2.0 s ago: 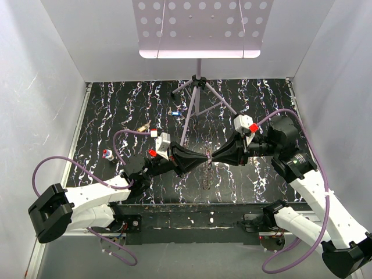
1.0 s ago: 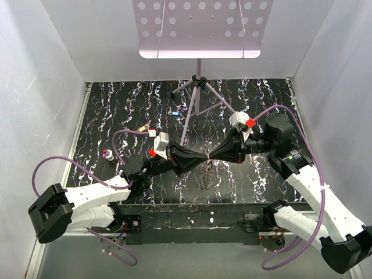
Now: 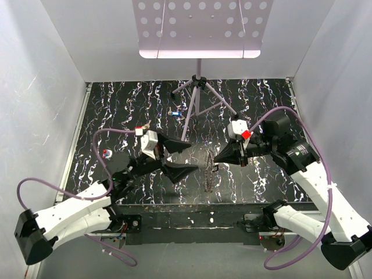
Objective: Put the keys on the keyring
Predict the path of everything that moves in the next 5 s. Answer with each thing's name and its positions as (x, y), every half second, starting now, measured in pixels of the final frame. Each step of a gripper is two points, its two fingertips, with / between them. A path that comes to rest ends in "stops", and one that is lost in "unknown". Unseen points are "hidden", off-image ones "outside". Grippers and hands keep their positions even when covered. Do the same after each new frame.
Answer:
large metal keyring with small rings: (209, 170) (217, 172) (223, 174) (223, 173) (223, 173) (210, 171) (210, 164) stops
robot's left gripper: (191, 144)/(198, 165) (207, 145)/(210, 161) (222, 159)/(222, 169) (222, 159)/(223, 166) (224, 163)/(224, 165) (213, 162)/(214, 163) (208, 149)/(209, 149) stops
robot's right gripper: (213, 160)/(213, 160) (223, 163)/(223, 163) (225, 163)/(225, 163) (224, 164)/(224, 164) (224, 164)/(224, 164) (223, 163)/(223, 157) (215, 155)/(215, 149) (214, 145)/(213, 144) (211, 146)/(211, 145) (211, 150)/(211, 150) (210, 151)/(210, 151)

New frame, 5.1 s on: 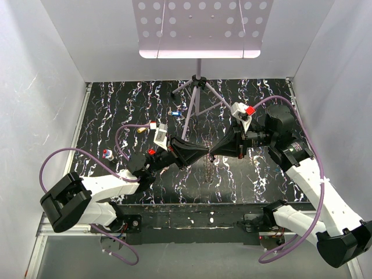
large metal keyring with small rings: (209, 162) (209, 162) (205, 164) (204, 164) (206, 164) (205, 164) (205, 165) (207, 168) (213, 169) stops
robot's left gripper: (209, 148)/(209, 149) (209, 149)/(209, 150) (204, 147)/(204, 148) (203, 150)/(204, 151) (204, 150)/(204, 151) (204, 150)/(204, 151) (204, 150)/(204, 152) (190, 145)/(193, 165) (206, 148)/(208, 164) (215, 155)/(215, 165) (218, 160)/(218, 164)
robot's right gripper: (210, 152)/(210, 152) (210, 152)/(210, 152) (214, 159)/(212, 153) (213, 154)/(212, 147) (208, 152)/(207, 146) (206, 150)/(206, 150) (205, 151)/(205, 151) (210, 158)/(210, 158) (216, 158)/(216, 158) stops

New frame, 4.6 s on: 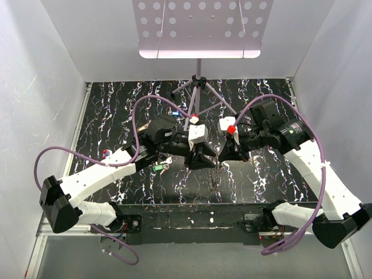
large metal keyring with small rings: (215, 170) (215, 171) (215, 172) (216, 173) (215, 172) (214, 171) (211, 173) (209, 171) (208, 168) (204, 167) (202, 166)
robot's left gripper: (216, 156)/(216, 166) (218, 160)/(218, 164) (218, 159)/(218, 163) (218, 160)/(218, 164) (218, 160)/(218, 163) (218, 161)/(218, 162) (209, 161)/(209, 163) (206, 156)/(206, 157) (206, 155)/(206, 156) (205, 154)/(206, 155) (203, 152)/(204, 153)
robot's right gripper: (218, 159)/(218, 159) (218, 160)/(218, 160) (218, 160)/(218, 160) (218, 161)/(218, 161) (218, 161)/(218, 161) (218, 161)/(218, 161) (216, 155)/(215, 147) (213, 157)/(211, 150) (211, 153)/(211, 150) stops

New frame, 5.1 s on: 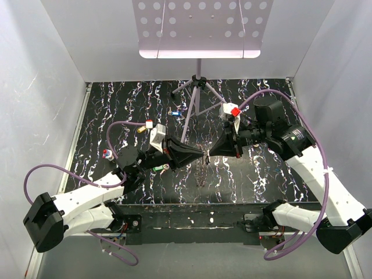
large metal keyring with small rings: (202, 166) (200, 164) (198, 163) (199, 163) (200, 164) (199, 164) (211, 170) (219, 171) stops
robot's left gripper: (203, 151)/(203, 152) (202, 148)/(202, 149) (201, 146)/(201, 147) (200, 149)/(200, 150) (201, 149)/(201, 150) (201, 148)/(201, 149) (198, 139)/(201, 157) (212, 155)/(214, 167) (218, 154)/(219, 163) stops
robot's right gripper: (209, 153)/(209, 153) (205, 152)/(205, 152) (203, 153)/(203, 151) (207, 153)/(206, 146) (204, 153)/(202, 148) (202, 151)/(202, 151) (212, 159)/(212, 159) (220, 161)/(220, 161) stops

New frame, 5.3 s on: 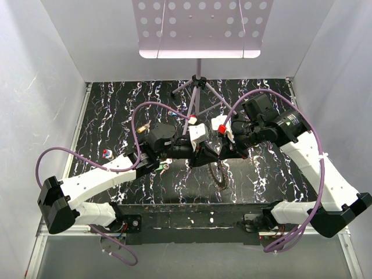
large metal keyring with small rings: (218, 171) (217, 170) (208, 167) (210, 162) (205, 158) (207, 159) (205, 158) (203, 157) (203, 156) (204, 155) (200, 157)
robot's left gripper: (218, 156)/(219, 160) (218, 158)/(218, 159) (208, 155)/(209, 156) (205, 146)/(205, 147) (204, 145)/(205, 146) (204, 145)/(205, 146) (205, 145)/(205, 146) (206, 142)/(206, 143) stops
robot's right gripper: (219, 158)/(219, 158) (218, 157)/(218, 157) (218, 157)/(217, 150) (212, 152)/(211, 143) (210, 147)/(209, 140) (209, 146)/(208, 143) (209, 146)/(209, 146) (208, 148)/(208, 148) (209, 147)/(208, 144) (209, 147)/(208, 141) (206, 143)/(206, 143)

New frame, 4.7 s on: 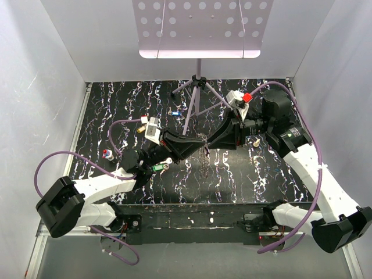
large metal keyring with small rings: (204, 155) (199, 158) (211, 159) (211, 161) (212, 158) (214, 160) (212, 160) (208, 161) (202, 163) stops
robot's left gripper: (204, 140)/(204, 141) (204, 141)/(204, 142) (196, 134)/(199, 156) (208, 141)/(210, 150) (211, 141)/(212, 148) (213, 145)/(214, 150) (214, 146)/(214, 147) (207, 150)/(207, 151) (201, 145)/(201, 146) stops
robot's right gripper: (208, 146)/(207, 141) (206, 143)/(206, 143) (214, 144)/(214, 144) (214, 146)/(214, 146) (215, 147)/(215, 147) (215, 147)/(215, 147) (214, 147)/(214, 147) (218, 149)/(215, 139) (217, 154)/(213, 147) (213, 152)/(209, 146) (208, 150)/(206, 146)

